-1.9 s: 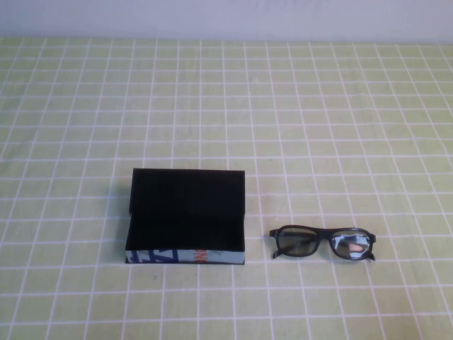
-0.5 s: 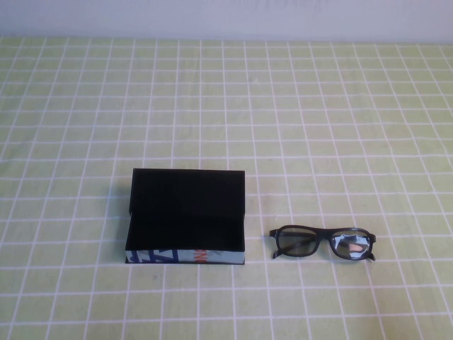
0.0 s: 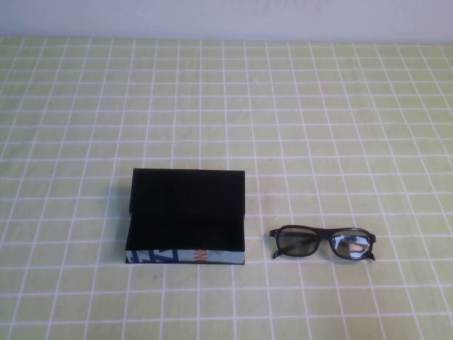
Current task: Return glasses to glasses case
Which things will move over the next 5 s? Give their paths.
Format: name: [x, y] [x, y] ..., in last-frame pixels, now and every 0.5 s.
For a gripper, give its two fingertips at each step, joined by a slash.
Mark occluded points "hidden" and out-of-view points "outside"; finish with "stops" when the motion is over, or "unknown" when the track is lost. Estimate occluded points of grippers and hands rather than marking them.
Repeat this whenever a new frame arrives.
black glasses: [323, 242] [323, 242] [323, 242] [323, 242] [323, 242] [323, 237] [324, 236] [326, 238] [284, 230] [231, 221] [192, 227]
robot's right gripper: outside [443, 309]/[443, 309] [386, 305]/[386, 305] [324, 250]/[325, 250] [331, 238]/[328, 212] [321, 243]/[318, 219] [323, 247]/[320, 227] [326, 249]/[325, 235] [330, 245]/[329, 240] [238, 220]/[238, 215] [184, 232]/[184, 226]

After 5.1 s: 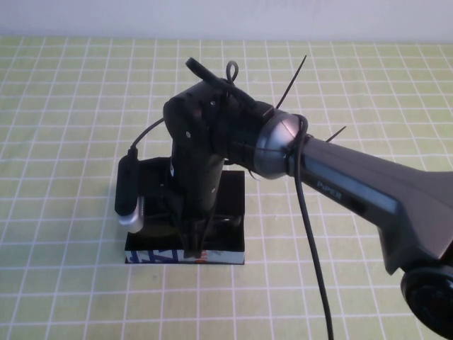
black glasses: [185, 229] [187, 237] [188, 239] [188, 239] [188, 239] [188, 239] [188, 239] [188, 238] [188, 237] [185, 237] [183, 236]
robot's left gripper: outside outside outside outside outside outside [58, 280]/[58, 280] [175, 282]/[175, 282] [187, 264]/[187, 264] stops
robot's right gripper: [186, 235]/[185, 230] [189, 242]/[189, 237] [188, 245]/[187, 223] [214, 172]/[215, 168] [229, 140]/[229, 140] [240, 132]/[240, 132] [233, 150]/[233, 150] [232, 146]/[232, 146] [225, 139]/[225, 139] [220, 160]/[220, 160] [224, 174]/[224, 174]

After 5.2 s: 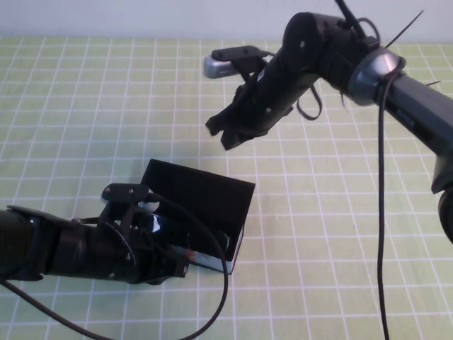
black glasses case: [188, 216] [188, 216] [188, 216] [188, 216] [188, 216] [188, 214] [185, 221] [181, 233] stops
robot's left gripper: [188, 264]/[188, 264] [188, 264]/[188, 264] [187, 264]/[187, 264] [187, 264]/[187, 264] [187, 264]/[187, 264] [187, 264]/[187, 264] [186, 263]/[186, 263] [155, 245]/[155, 245] [105, 208]/[105, 208] [12, 260]/[12, 260] [13, 288]/[13, 288]
robot's right gripper: [227, 145]/[227, 145] [247, 176]/[247, 176] [225, 174]/[225, 174] [211, 156]/[211, 156] [246, 174]/[246, 174] [219, 174]/[219, 174] [210, 184]/[210, 184] [191, 217]/[191, 217] [201, 244]/[201, 244] [206, 212]/[206, 212] [297, 213]/[297, 213]

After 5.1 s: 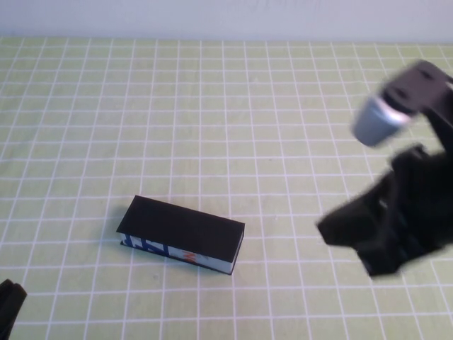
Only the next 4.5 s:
robot's left gripper: [16, 290]/[16, 290] [18, 292]/[18, 292] [19, 292]/[19, 292] [19, 292]/[19, 292] [19, 292]/[19, 292] [19, 292]/[19, 292] [19, 292]/[19, 292] outside outside outside
robot's right gripper: [323, 228]/[323, 228] [376, 301]/[377, 301] [387, 321]/[387, 321] outside outside outside stops

